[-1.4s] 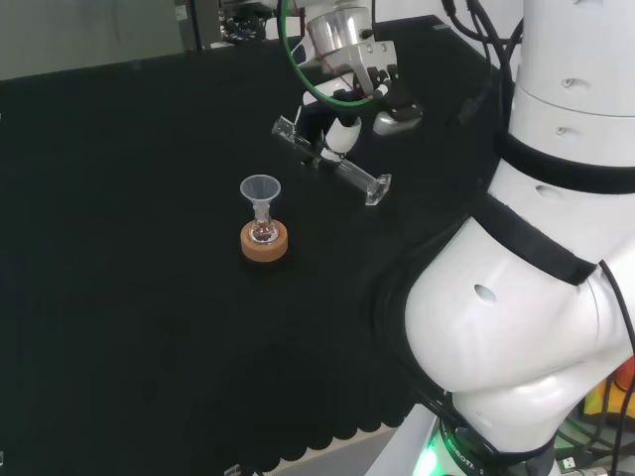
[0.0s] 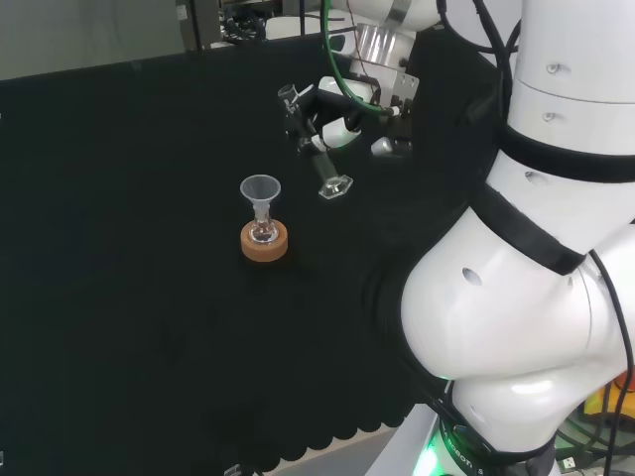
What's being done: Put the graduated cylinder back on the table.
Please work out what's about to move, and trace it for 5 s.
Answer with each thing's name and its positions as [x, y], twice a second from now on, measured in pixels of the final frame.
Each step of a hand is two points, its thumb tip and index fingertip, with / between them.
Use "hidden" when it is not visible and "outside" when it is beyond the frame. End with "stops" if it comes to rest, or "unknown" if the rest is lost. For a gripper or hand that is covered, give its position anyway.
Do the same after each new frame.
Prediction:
clear glass graduated cylinder: [313, 143] [304, 141] [296, 140] [291, 149] [291, 151] stops
white and black robot hand: [303, 149]/[292, 133] [293, 147]/[284, 129] [284, 146]/[277, 126] [280, 155]/[275, 135] [280, 156]/[276, 136] [280, 157]/[276, 137] [280, 157]/[276, 137] [282, 156]/[275, 134] [284, 150]/[275, 120] [284, 141]/[277, 101] [292, 118]/[293, 75]

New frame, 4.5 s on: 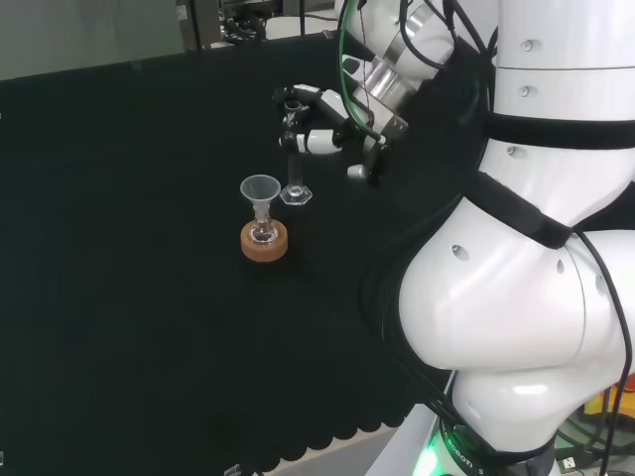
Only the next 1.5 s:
white and black robot hand: [284, 141]/[277, 101] [292, 118]/[293, 75] [301, 99]/[305, 50] [307, 92]/[309, 36]

